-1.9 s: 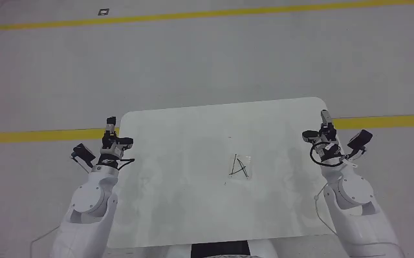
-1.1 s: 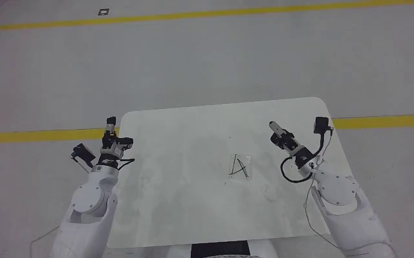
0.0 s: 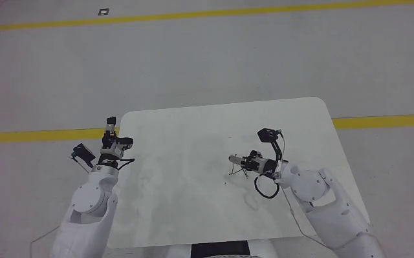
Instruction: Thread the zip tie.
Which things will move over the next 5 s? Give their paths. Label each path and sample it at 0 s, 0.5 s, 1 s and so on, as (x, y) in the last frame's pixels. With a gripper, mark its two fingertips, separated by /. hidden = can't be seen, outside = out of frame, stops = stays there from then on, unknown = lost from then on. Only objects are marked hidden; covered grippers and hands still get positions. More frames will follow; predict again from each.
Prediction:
black zip tie: (234, 164) (234, 164) (234, 164) (234, 164) (234, 164) (234, 164) (234, 164) (234, 163) (234, 160) (232, 155) (227, 151)
robot's left gripper: (125, 136)/(110, 113) (125, 136)/(110, 113) (125, 136)/(110, 113) (125, 136)/(110, 113) (125, 136)/(110, 113) (125, 136)/(110, 113) (125, 136)/(110, 113) (125, 136)/(110, 113) (125, 136)/(110, 113) (125, 136)/(110, 113) (136, 142)/(121, 118)
robot's right gripper: (227, 156)/(249, 155) (226, 156)/(251, 156) (217, 156)/(244, 157) (216, 158)/(244, 158) (224, 157)/(242, 157) (232, 159)/(233, 159) (230, 159)/(235, 159) (228, 160)/(233, 160) (235, 155)/(235, 155) (226, 148)/(227, 148) (221, 140)/(222, 140)

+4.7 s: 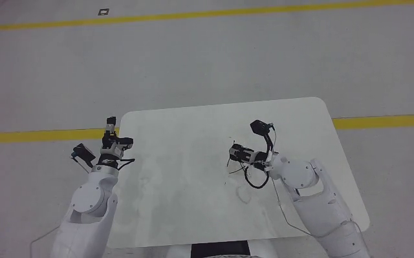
black zip tie: (231, 154) (225, 149) (219, 142) (211, 131) (209, 132) (204, 132) (200, 131) (198, 128) (197, 127) (200, 125) (202, 125)
robot's left gripper: (125, 136)/(110, 113) (148, 150)/(133, 123) (146, 150)/(132, 123) (146, 150)/(132, 123) (173, 164)/(150, 135) (182, 163)/(157, 133) (185, 160)/(160, 129) (187, 164)/(160, 131) (192, 165)/(166, 131) (194, 165)/(174, 139) (183, 155)/(181, 145)
robot's right gripper: (227, 148)/(228, 148) (217, 139)/(217, 139) (217, 139)/(217, 139) (207, 125)/(207, 125) (204, 125)/(204, 125) (200, 126)/(200, 126) (197, 125)/(197, 125) (195, 120)/(195, 120) (195, 119)/(195, 119) (197, 118)/(197, 118) (200, 118)/(200, 118)

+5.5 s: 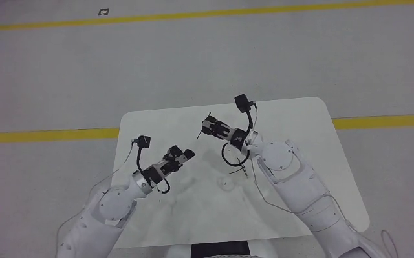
robot's left gripper: (177, 148)/(190, 149) (168, 134)/(198, 161) (169, 127)/(197, 158) (174, 117)/(196, 154) (177, 115)/(193, 154) (177, 118)/(190, 156) (177, 117)/(188, 154) (179, 116)/(188, 154) (184, 117)/(190, 148) (188, 119)/(192, 140) (190, 120)/(193, 135)

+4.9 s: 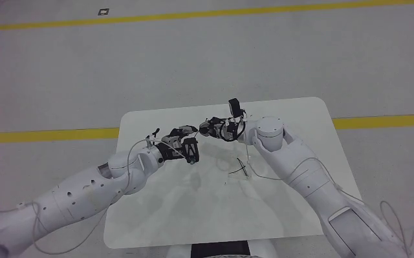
black zip tie: (201, 127) (201, 128) (200, 129) (199, 130) (199, 130) (201, 128) (189, 124) (179, 115) (171, 121) (165, 112) (159, 102)
robot's left gripper: (190, 120)/(194, 136) (190, 121)/(193, 132) (192, 123)/(193, 130) (193, 127)/(194, 127) (194, 127)/(194, 127) (194, 126)/(194, 126) (184, 121)/(185, 122) (174, 113)/(174, 113) (167, 119)/(167, 119) (164, 122)/(164, 122) (155, 103)/(155, 103)
robot's right gripper: (198, 122)/(198, 123) (198, 122)/(198, 122) (197, 123)/(197, 124) (196, 123)/(196, 123) (196, 124)/(196, 124) (199, 105)/(206, 133) (212, 99)/(215, 125) stops

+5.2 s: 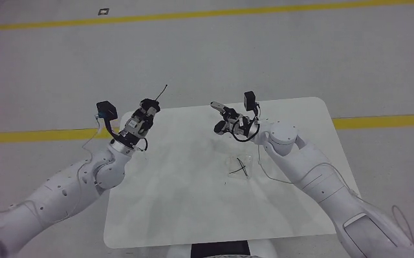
black zip tie: (157, 98) (141, 90) (130, 90) (145, 109) (163, 126) (168, 130) (171, 134) stops
robot's left gripper: (154, 97)/(154, 97) (144, 78)/(144, 78) (123, 85)/(123, 85) (138, 111)/(138, 110) (158, 125)/(157, 124) (164, 130)/(164, 129) (165, 132)/(165, 132) (165, 132)/(165, 132) (165, 132)/(165, 132) (165, 132)/(165, 132) (168, 135)/(158, 118)
robot's right gripper: (212, 99)/(215, 125) (212, 99)/(215, 125) (212, 99)/(215, 125) (212, 99)/(215, 125) (196, 105)/(199, 128) (191, 111)/(193, 136) (187, 117)/(188, 137) (184, 126)/(185, 132) (183, 129)/(184, 132) stops

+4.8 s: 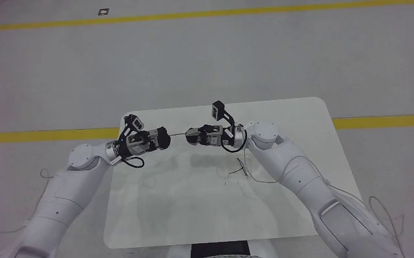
black zip tie: (171, 135) (169, 135) (167, 140) (166, 142) (166, 144) (164, 146) (164, 146) (161, 146) (158, 144) (141, 134) (140, 134)
robot's left gripper: (168, 134)/(164, 127) (166, 137)/(154, 116) (169, 146)/(153, 124) (172, 147)/(158, 125) (174, 142)/(170, 135) (175, 141)/(172, 137) (175, 141)/(174, 140) (171, 138)/(170, 138) (168, 138)/(168, 138) (152, 126)/(152, 126) (151, 126)/(151, 126)
robot's right gripper: (184, 130)/(184, 131) (182, 130)/(182, 131) (179, 135)/(179, 135) (177, 137)/(177, 137) (178, 139)/(178, 139) (176, 141)/(176, 141) (176, 142)/(176, 142) (182, 131)/(184, 140) (190, 123)/(196, 143) (195, 150)/(218, 147) (203, 157)/(230, 148)

